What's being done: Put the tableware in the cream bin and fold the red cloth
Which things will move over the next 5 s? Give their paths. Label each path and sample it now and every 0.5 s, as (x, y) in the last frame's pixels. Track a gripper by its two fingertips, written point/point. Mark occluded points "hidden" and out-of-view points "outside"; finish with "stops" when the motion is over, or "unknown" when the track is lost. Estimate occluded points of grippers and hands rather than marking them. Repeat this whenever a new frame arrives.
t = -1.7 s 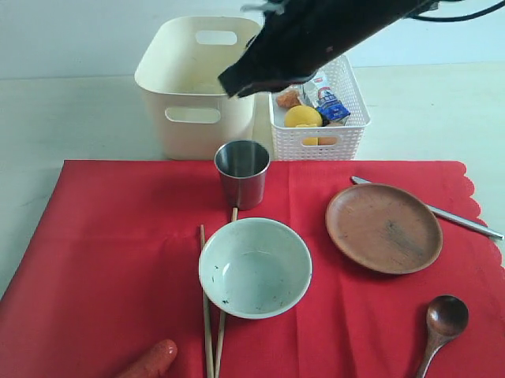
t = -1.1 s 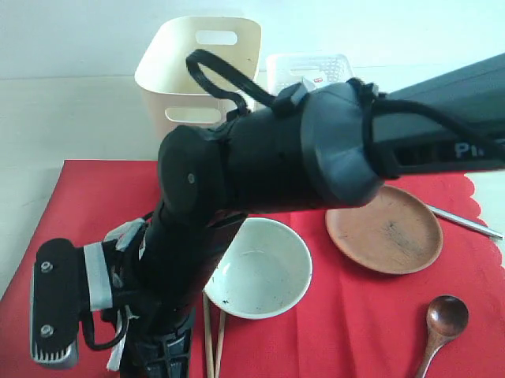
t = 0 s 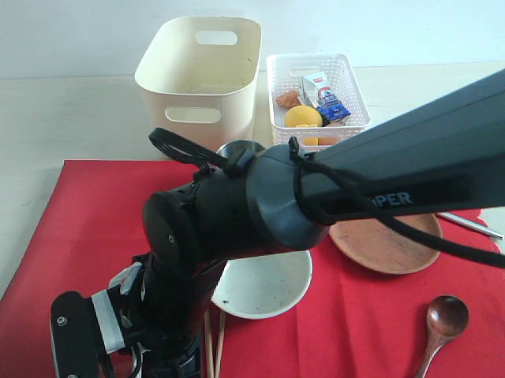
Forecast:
red sausage: hidden hidden (283, 20) (292, 29) (306, 43) (297, 95) (294, 94) stops
robot's right gripper: outside/(142, 358) (147, 220)/(147, 184) (266, 51)/(285, 33) (287, 66)/(306, 57) (293, 69)/(313, 66) (286, 71)/(319, 66) (286, 67)/(313, 57) outside (350, 83)/(350, 83) (298, 220)/(315, 214) (285, 245)/(311, 232)

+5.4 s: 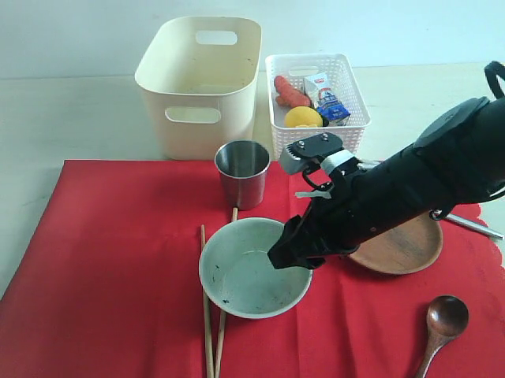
pale green bowl: (255, 268) (261, 278) (265, 172) (248, 67) (230, 54) (222, 77) (216, 97) stops
steel cup: (242, 174) (242, 174) (242, 174) (242, 174) (242, 174) (242, 174) (242, 174) (242, 174) (243, 174) (245, 170) (249, 154)
robot's right gripper: (270, 262)/(294, 247) (283, 259)/(285, 258) (275, 175)/(278, 174) (292, 47)/(295, 46) (245, 33)/(247, 33) (225, 42)/(263, 39) (222, 32)/(240, 28) (250, 99)/(254, 97) (206, 170)/(253, 132) (217, 179)/(251, 145) (217, 156)/(251, 122)

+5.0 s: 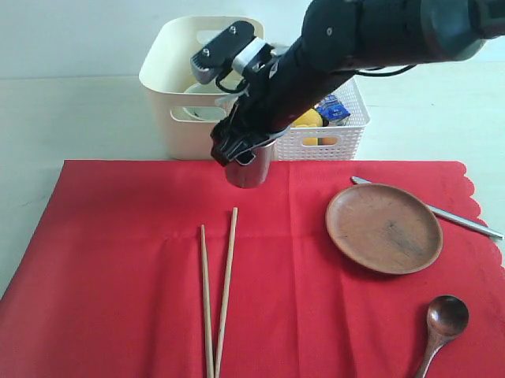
steel cup: (249, 154) (224, 26) (216, 60) (216, 72) (216, 90) (226, 85) (211, 92) stops
robot's right gripper: (217, 156)/(251, 122) (198, 3)/outside (193, 40)/(242, 31) (185, 48)/(245, 37) (225, 3)/outside outside (359, 188)/(359, 188) (409, 287)/(422, 283) (377, 311)/(413, 279) (473, 372)/(462, 302) (429, 370)/(403, 304)

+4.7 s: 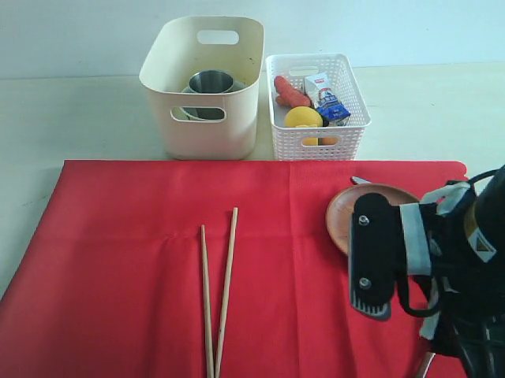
dark wooden spoon: (441, 334) (441, 334) hidden hidden (378, 234) (268, 11) (228, 31) (234, 57) (244, 69) (252, 79) (252, 79)
robot's right gripper: (438, 350)/(431, 283) (444, 372)/(413, 310) outside/(401, 327) (436, 364)/(425, 347) (377, 249)/(375, 236) outside (222, 1)/outside (212, 17)/(242, 13) outside outside (406, 67)/(407, 67)

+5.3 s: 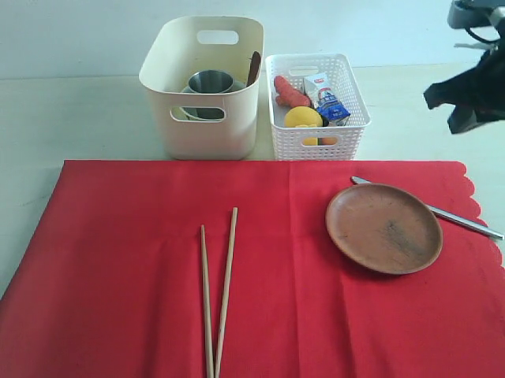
brown wooden plate: (383, 228) (383, 228) (381, 229) (366, 213) (340, 178) (313, 142) (279, 84) (238, 28) (211, 30) (212, 48) (204, 74)
robot's right gripper: (450, 126)/(450, 126) (420, 193)/(448, 197) (397, 194)/(422, 193) (377, 213)/(388, 211) (380, 184)/(385, 183) (356, 123)/(359, 122) (326, 46)/(329, 48) (291, 8)/(294, 10) (253, 16)/(257, 18) (252, 18)/(267, 36) (286, 43)/(304, 54)

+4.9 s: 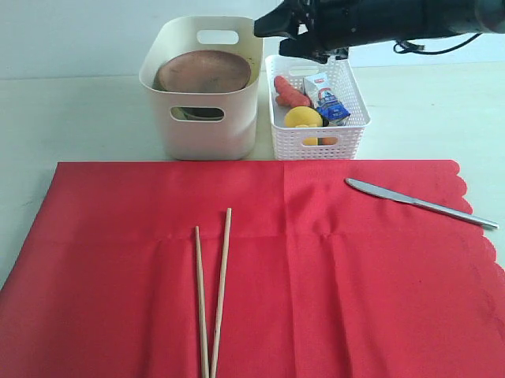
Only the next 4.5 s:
steel table knife: (421, 203) (421, 203) (421, 203) (421, 203) (421, 203) (416, 206) (436, 178) (432, 125) (371, 80) (310, 34)
robot's right gripper: (258, 31)/(281, 50) (325, 59)/(331, 61) (374, 68)/(381, 68) (437, 162)/(444, 158) (421, 205)/(445, 185) (423, 220)/(435, 208) (438, 186)/(444, 181) (432, 136)/(440, 131) (386, 94)/(394, 91) (313, 28)/(320, 26)

